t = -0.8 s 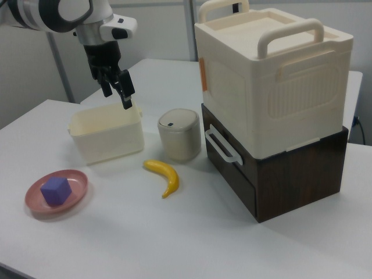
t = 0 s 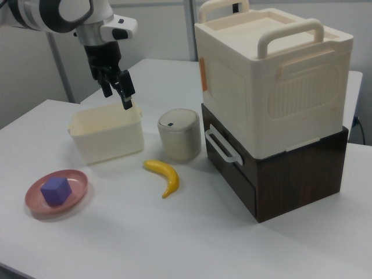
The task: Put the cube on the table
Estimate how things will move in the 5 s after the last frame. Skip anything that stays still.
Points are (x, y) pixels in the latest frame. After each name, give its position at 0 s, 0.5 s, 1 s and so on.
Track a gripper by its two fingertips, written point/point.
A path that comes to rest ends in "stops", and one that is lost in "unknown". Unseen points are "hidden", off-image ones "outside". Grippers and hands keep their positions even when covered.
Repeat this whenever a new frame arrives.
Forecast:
purple cube: (56, 191) (56, 191) (56, 191) (56, 191) (56, 191) (56, 191) (56, 191) (56, 191) (56, 191) (61, 187) (77, 172)
gripper: (128, 108)/(110, 97) (128, 108)/(110, 98) (130, 110)/(110, 100) (130, 111)/(110, 102) (109, 123)/(88, 117) (84, 144)/(61, 143) (62, 164)/(40, 166) (61, 179)/(38, 183) (63, 190)/(41, 194) (63, 194)/(50, 196) (74, 178)/(63, 177)

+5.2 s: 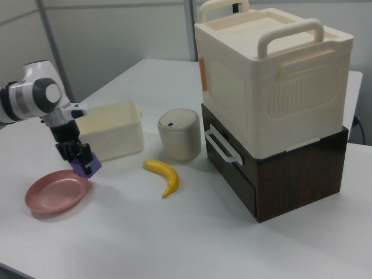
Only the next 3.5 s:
purple cube: (85, 164) (108, 172) (130, 179) (140, 183) stops
gripper: (89, 174)/(79, 172) (121, 175)/(111, 171) (132, 178)/(117, 173) (140, 154)/(127, 149) (137, 124)/(121, 118) (149, 106)/(128, 98) (153, 107)/(130, 100) (152, 108)/(129, 101)

